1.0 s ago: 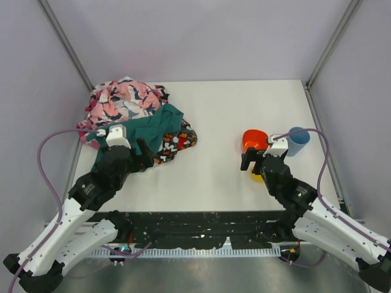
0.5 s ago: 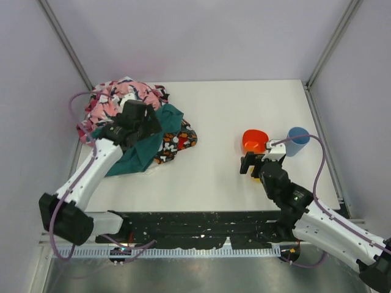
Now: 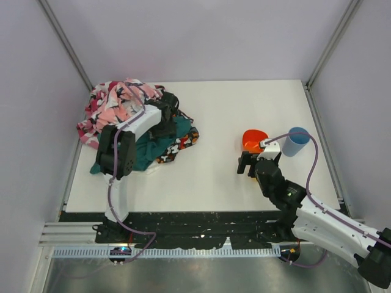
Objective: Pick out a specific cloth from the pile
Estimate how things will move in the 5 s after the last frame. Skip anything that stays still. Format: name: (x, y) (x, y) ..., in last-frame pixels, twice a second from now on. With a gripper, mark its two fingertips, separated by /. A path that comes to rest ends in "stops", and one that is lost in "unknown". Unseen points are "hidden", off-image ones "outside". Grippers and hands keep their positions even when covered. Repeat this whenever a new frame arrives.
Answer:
red cloth: (177, 141) (175, 140) (156, 148) hidden hidden (159, 159) (163, 146) (168, 109) (214, 84) (219, 72) (215, 92)
teal cloth: (142, 143) (133, 138) (115, 138) (110, 134) (103, 131) (96, 127) (106, 134) (111, 142) (112, 141) stops
orange and black camouflage cloth: (175, 140) (170, 136) (144, 122) (138, 122) (131, 126) (123, 129) (131, 138) (126, 139) (148, 150) stops
pink and navy patterned cloth: (119, 106) (111, 104) hidden hidden hidden hidden hidden (99, 106) (103, 104) (106, 103) (106, 103)
left gripper: (170, 132)/(159, 134) (153, 111)/(147, 114) (116, 97)/(111, 100) (106, 94)/(101, 97) (97, 89)/(92, 93) (87, 85)/(83, 89) (110, 95)/(106, 99) (131, 110)/(123, 113) (133, 111)/(122, 115) (125, 99)/(110, 105) (126, 107)/(110, 113)
right gripper: (239, 173)/(251, 176) (233, 172)/(244, 175) (188, 147)/(201, 146) (177, 155)/(190, 153) (169, 163)/(179, 160) (160, 170)/(169, 167) (165, 148)/(171, 151) (177, 68)/(181, 71) (219, 25)/(223, 29) (235, 17)/(239, 20) (226, 66)/(233, 68)

